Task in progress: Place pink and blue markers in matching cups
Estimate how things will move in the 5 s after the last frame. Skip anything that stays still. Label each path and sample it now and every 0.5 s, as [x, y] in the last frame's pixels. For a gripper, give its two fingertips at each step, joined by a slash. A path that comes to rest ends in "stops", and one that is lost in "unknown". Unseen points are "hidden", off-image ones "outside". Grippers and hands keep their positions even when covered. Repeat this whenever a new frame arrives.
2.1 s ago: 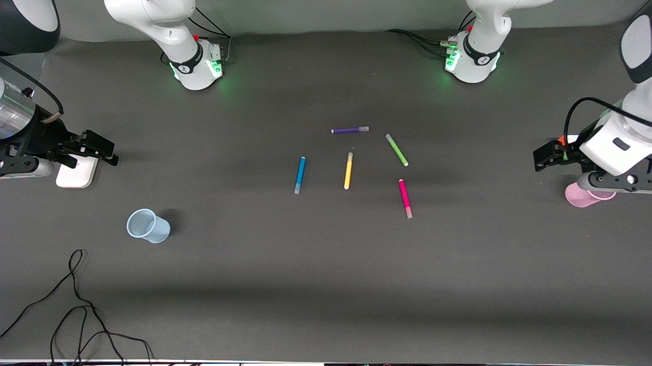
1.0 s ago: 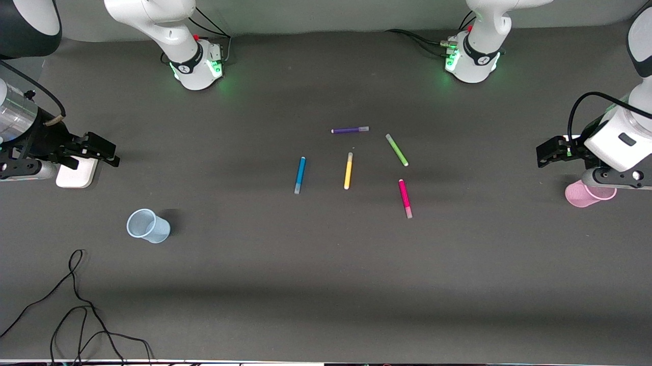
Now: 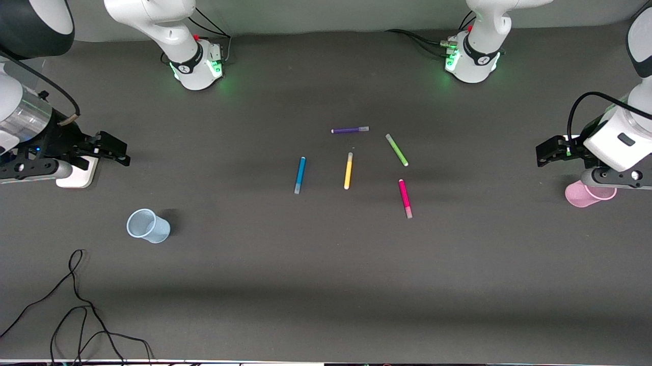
robot's left gripper: [541, 163]/[584, 165] [541, 163]/[584, 165] [541, 163]/[584, 165] [541, 163]/[584, 165] [541, 163]/[584, 165] [541, 163]/[584, 165] [537, 163]/[581, 165] [487, 172]/[525, 174] [422, 185]/[453, 185] [407, 192]/[434, 190] [397, 203]/[421, 201]
robot's right gripper: [90, 166]/[128, 163] [107, 163]/[146, 159] [141, 157]/[180, 154] [179, 154]/[216, 154] [216, 156]/[252, 158] [247, 163]/[282, 165] [266, 171]/[299, 173] [279, 180]/[309, 183] [277, 189]/[304, 193] [286, 182]/[310, 186] [288, 180]/[307, 184]

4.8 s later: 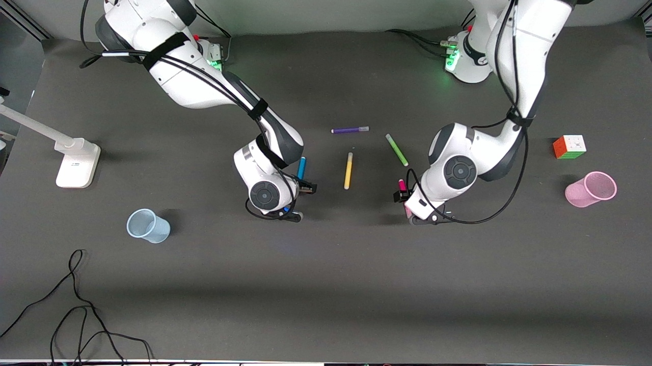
blue marker: [300, 175] [300, 175] [300, 175] [302, 176] [298, 175] [279, 169] [243, 165] [207, 161] [169, 168] hidden hidden
pink marker: [405, 198] [405, 198] [405, 198] [405, 198] [406, 198] [423, 192] [487, 176] [550, 160] [636, 180] [637, 177] [622, 181]
robot's left gripper: [400, 200]/[425, 198] [396, 205]/[415, 203] [398, 205]/[416, 204] [398, 205]/[418, 204] [406, 206]/[413, 206] [409, 209]/[414, 208] [456, 190]/[462, 189] [546, 171]/[554, 172] [627, 181]/[635, 185] [630, 180]/[635, 185] [613, 188]/[616, 193]
robot's right gripper: [286, 180]/[309, 185] [294, 182]/[304, 184] [295, 184]/[303, 186] [296, 186]/[301, 187] [294, 185]/[299, 186] [273, 183]/[278, 183] [227, 182]/[233, 183] [199, 172]/[205, 173] [163, 178]/[170, 178] [134, 214]/[141, 213] [122, 237]/[129, 235]

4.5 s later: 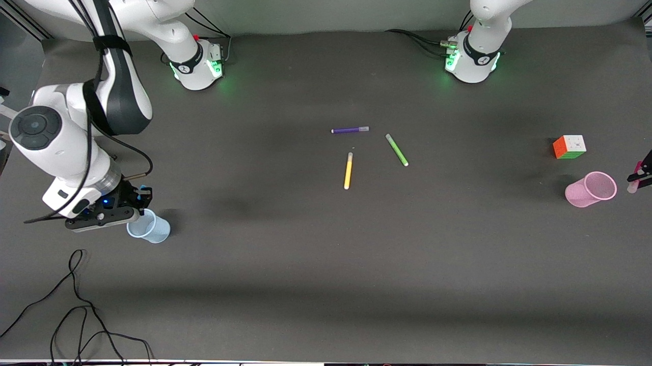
blue marker: hidden hidden [131, 228] [135, 229] [140, 231] [142, 230] stops
pink marker: [637, 177] [622, 181] [608, 186] [598, 188] [589, 190] stops
robot's left gripper: [630, 180]/[635, 185] [613, 188]/[617, 193] [601, 189]/[604, 194] [597, 180]/[610, 201] [618, 181]/[639, 209] [603, 169]/[641, 191] [535, 160]/[578, 170] [518, 153]/[561, 156] [534, 159]/[576, 161] [539, 155]/[582, 156] [540, 155]/[582, 156]
robot's right gripper: [134, 214]/[141, 213] [122, 237]/[129, 235] [124, 237]/[130, 235] [123, 233]/[129, 231] [130, 236]/[136, 235] [135, 236]/[141, 235] [125, 237]/[150, 232] [120, 234]/[153, 226] [114, 216]/[148, 205] [80, 172]/[119, 160] [60, 147]/[102, 136]

